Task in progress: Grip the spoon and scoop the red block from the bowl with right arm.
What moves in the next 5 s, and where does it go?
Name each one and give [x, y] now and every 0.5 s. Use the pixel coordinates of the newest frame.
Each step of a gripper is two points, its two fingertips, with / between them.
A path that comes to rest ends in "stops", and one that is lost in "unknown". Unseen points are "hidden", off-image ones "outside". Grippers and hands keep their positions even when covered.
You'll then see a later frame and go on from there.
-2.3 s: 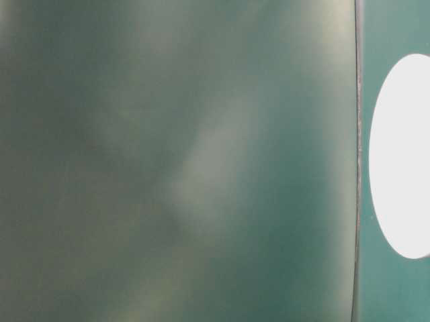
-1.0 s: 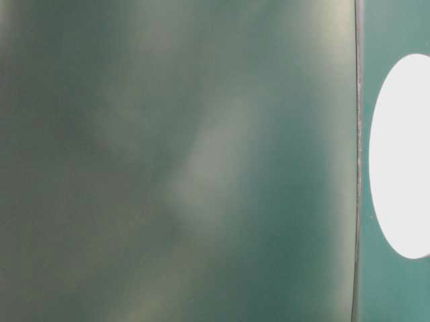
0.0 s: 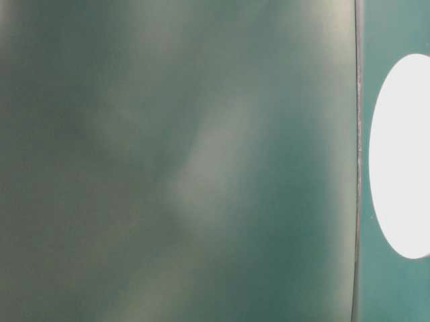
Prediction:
red plastic spoon: hidden hidden [350, 39] [322, 47] [294, 56] [303, 80] [321, 89] [343, 54] [353, 77] [370, 80] [387, 82]
black robot gripper: outside outside outside outside [254, 12]/[260, 7] [261, 43]/[267, 37] [276, 60]/[282, 51] [294, 30]/[298, 19] [306, 58]/[310, 49] [324, 64]/[327, 55] [343, 69]/[345, 61]

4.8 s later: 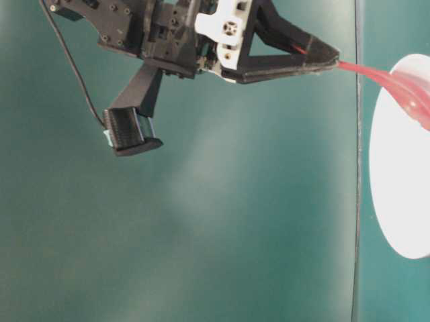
red plastic spoon: [382, 79] [397, 87] [404, 96] [405, 108] [406, 121] [403, 135] [400, 150] [396, 165] [391, 168] [387, 166] [379, 164]
small red-orange block: hidden hidden hidden hidden hidden hidden hidden [429, 227] [426, 226] [421, 225] [411, 225]
black robot gripper: [337, 66]/[339, 57] [355, 76]/[358, 68] [363, 83]/[366, 75] [364, 94]/[367, 86] [366, 106]/[369, 97] [363, 118]/[366, 110] [360, 131]/[363, 125] [356, 145]/[359, 140] [350, 147]/[352, 142] [344, 143]/[347, 138] [337, 138]/[340, 132]

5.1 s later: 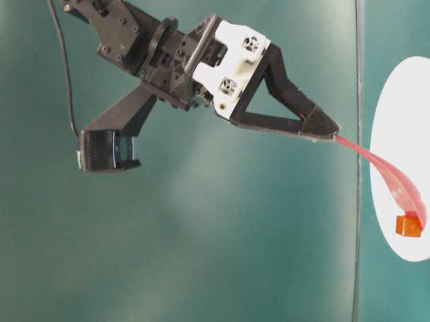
red plastic spoon: [378, 164] [392, 156] [386, 151] [388, 139] [394, 129] [414, 126] [417, 128] [383, 126] [346, 119] [311, 119] [276, 124]
small red-orange block: [408, 226] [421, 222] [404, 216] [397, 195] [399, 180] [420, 180] [423, 181] [386, 179] [347, 172] [311, 173] [276, 178]
black robot gripper: [335, 138]/[339, 132] [354, 128]/[358, 123] [351, 118]/[356, 114] [357, 103]/[363, 97] [366, 90]/[373, 84] [388, 88]/[396, 82] [390, 88]/[398, 82] [354, 84]/[362, 78] [317, 76]/[325, 71] [284, 77]/[291, 72] [250, 83]/[257, 79]

